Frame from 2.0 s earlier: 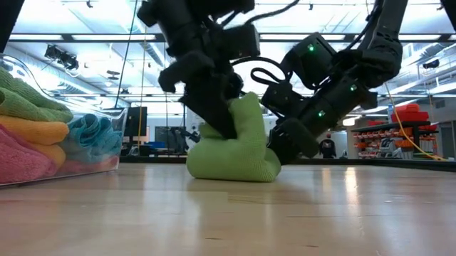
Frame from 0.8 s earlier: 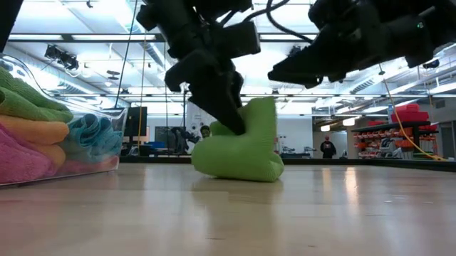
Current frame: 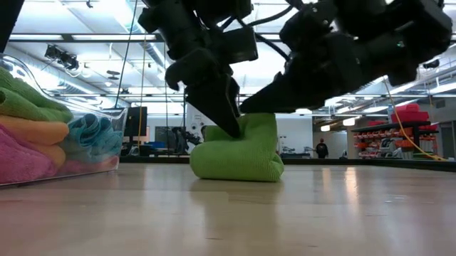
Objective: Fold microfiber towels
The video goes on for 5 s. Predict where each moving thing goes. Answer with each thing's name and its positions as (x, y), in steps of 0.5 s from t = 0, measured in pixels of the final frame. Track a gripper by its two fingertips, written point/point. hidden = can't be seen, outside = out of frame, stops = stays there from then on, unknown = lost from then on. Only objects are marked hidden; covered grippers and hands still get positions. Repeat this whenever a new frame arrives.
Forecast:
green microfiber towel: (237, 149) (239, 157) (239, 153) (243, 151) (247, 158) (260, 161) (263, 159) (264, 157) (263, 156) (256, 147) (245, 132)
robot's left gripper: (243, 133)/(238, 134) (237, 118)/(226, 126) (234, 127)/(222, 129) (234, 157)/(227, 162) (238, 153)/(231, 158) (242, 151)/(236, 155) (257, 148)/(245, 158) (256, 129)/(237, 159) (258, 146)/(238, 176) (259, 148)/(242, 177) (254, 162)/(247, 176)
robot's right gripper: (244, 106)/(242, 109) (250, 134)/(250, 136) (249, 124)/(249, 127) (251, 118)/(248, 120) (254, 137)/(253, 137) (278, 164)/(277, 163) (280, 166)/(279, 164) (279, 165)/(278, 164) (278, 164)/(278, 164) (277, 162)/(277, 162) (278, 144)/(277, 146)

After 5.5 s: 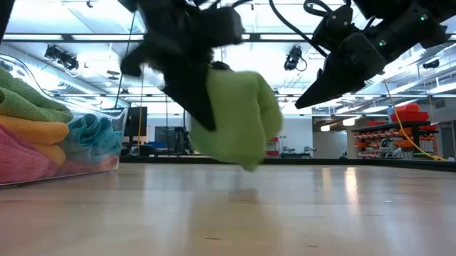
green microfiber towel: (234, 117) (139, 57) (89, 35) (97, 34) (74, 69) (65, 91) (60, 96) (54, 99) (48, 100) (39, 99) (37, 97)
robot's left gripper: (220, 132)/(217, 133) (125, 64)/(122, 59) (79, 37)/(78, 34) (87, 39)/(86, 40) (60, 78)/(58, 80) (61, 94)/(59, 96) (35, 119)/(27, 125) (36, 115)/(8, 129) (29, 101)/(4, 108) outside outside
robot's right gripper: (298, 106)/(296, 108) (296, 105)/(295, 107) (297, 104)/(295, 105) (296, 102)/(295, 104) (297, 100)/(296, 104) stops

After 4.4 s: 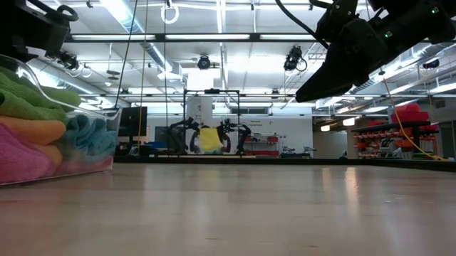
green microfiber towel: (40, 99) (38, 97) (36, 97) (36, 97) (37, 97) (30, 102) (30, 100) stops
robot's left gripper: outside (4, 100)/outside outside outside (33, 52)/(18, 46) (18, 99)/(18, 99) (10, 98)/(8, 97) (71, 78)/(69, 78) outside outside outside
robot's right gripper: (297, 97)/(297, 101) (297, 97)/(297, 101) (297, 97)/(297, 101) (298, 96)/(298, 100) (296, 94)/(296, 98) (297, 93)/(297, 98) (296, 93)/(296, 97) (305, 89)/(301, 95) (307, 72)/(302, 79) (406, 104)/(399, 112) outside

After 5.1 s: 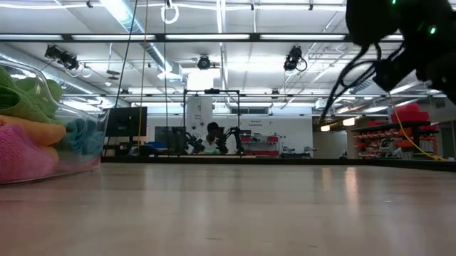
orange microfiber towel: hidden (453, 164) (354, 101) (332, 14) (346, 25) (346, 156) (346, 156) (346, 156) (347, 156) (348, 157) (351, 157)
robot's right gripper: outside outside (359, 90)/(359, 90) outside outside outside/(346, 0) (376, 68)/(372, 78) (375, 140)/(373, 138) (371, 148)/(367, 144) (384, 175)/(380, 166) (391, 172)/(391, 171)

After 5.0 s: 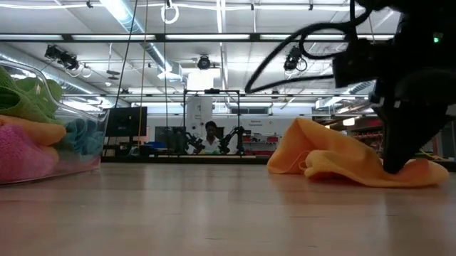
orange microfiber towel: (351, 157) (355, 148) (341, 121) (278, 85) (273, 71) (274, 71) (272, 72) (270, 73) (270, 74) (269, 78) (275, 93)
robot's left gripper: outside outside outside outside (225, 25)/(226, 23) (227, 78)/(233, 80) (243, 83)/(247, 82) (254, 79)/(255, 77) (261, 87)/(262, 87) (259, 102)/(259, 102) (246, 100)/(246, 100)
robot's right gripper: (391, 172)/(391, 171) (380, 125)/(379, 125) (339, 48)/(339, 48) outside outside outside outside outside outside outside (292, 4)/(292, 4)

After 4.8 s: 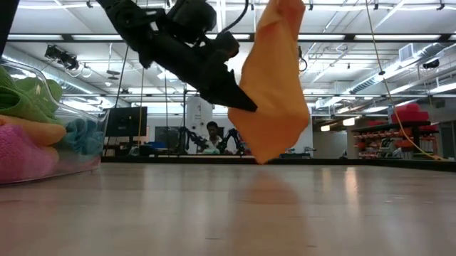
orange microfiber towel: (271, 84) (281, 106) (284, 118) (271, 117) (279, 153) (299, 166) (297, 170) (296, 176) (296, 176) (296, 177) (300, 179)
robot's left gripper: (257, 106)/(257, 106) (233, 78)/(233, 78) (212, 68)/(212, 68) (208, 59)/(208, 60) (192, 136)/(191, 136) (171, 155)/(169, 156) (160, 154)/(158, 155) (164, 133)/(139, 134) (188, 135)/(177, 145) (181, 155)/(174, 159) (174, 156)/(167, 160)
robot's right gripper: outside (310, 28)/(310, 28) (314, 72)/(314, 72) (311, 76)/(311, 76) (361, 132)/(359, 132) outside/(446, 150) (356, 116)/(340, 125) (356, 99)/(338, 109) (409, 162)/(387, 162) (425, 186)/(407, 182) (427, 186)/(420, 185)

